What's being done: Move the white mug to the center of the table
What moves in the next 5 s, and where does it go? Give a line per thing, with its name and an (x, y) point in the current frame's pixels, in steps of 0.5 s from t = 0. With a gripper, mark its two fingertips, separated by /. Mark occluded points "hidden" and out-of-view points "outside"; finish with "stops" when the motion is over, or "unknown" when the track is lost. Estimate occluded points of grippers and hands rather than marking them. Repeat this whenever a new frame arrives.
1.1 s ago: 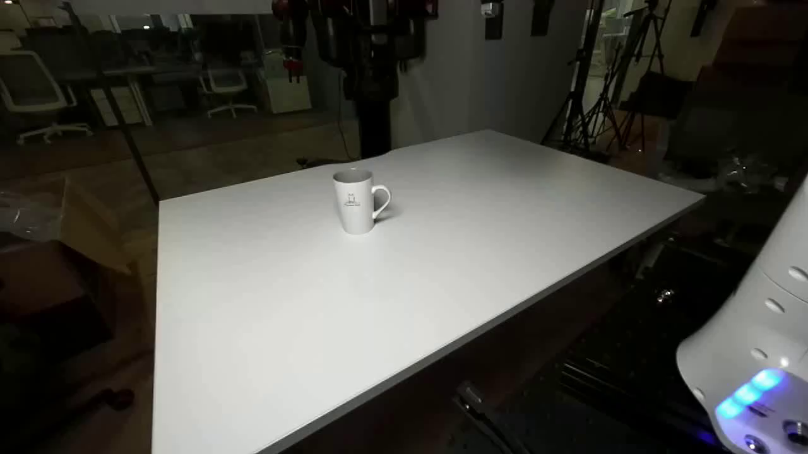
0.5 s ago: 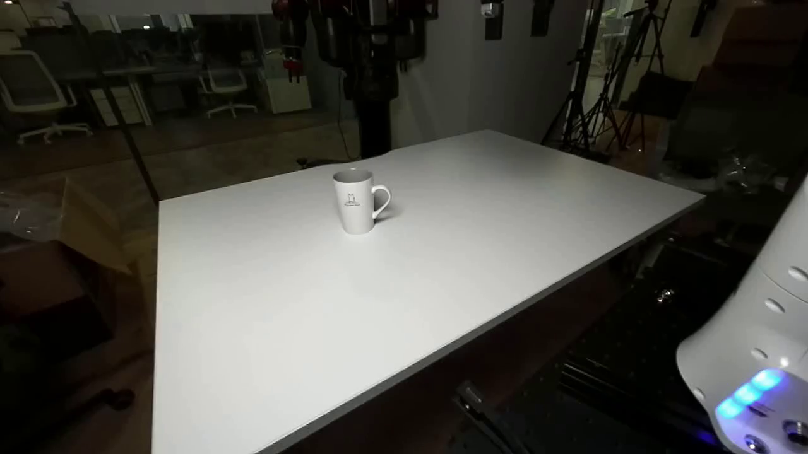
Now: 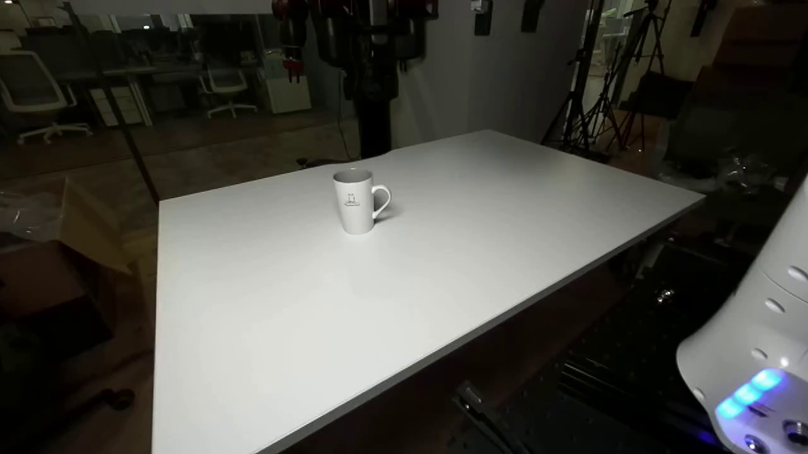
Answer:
white mug: (359, 202) (359, 202) (359, 202) (359, 202) (359, 202) (359, 202) (359, 202) (359, 202) (369, 201) (379, 200) (371, 198)
gripper: (525, 31)/(483, 34) (505, 42)/(464, 42) (494, 81)/(455, 82) (477, 88)/(439, 89) (423, 125)/(388, 129) (400, 145)/(367, 152) (393, 156)/(363, 169) (388, 163)/(360, 178) (392, 166)/(373, 177) (387, 174)/(382, 178) (381, 174)/(378, 175)

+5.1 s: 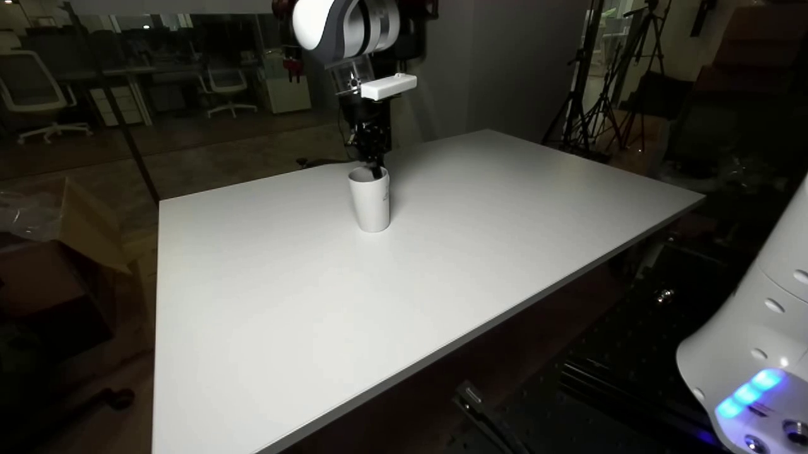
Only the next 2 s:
white mug: (370, 198) (398, 192) (422, 189) stops
gripper: (381, 174)/(379, 175) (411, 169)/(408, 170) (438, 169)/(435, 169) stops

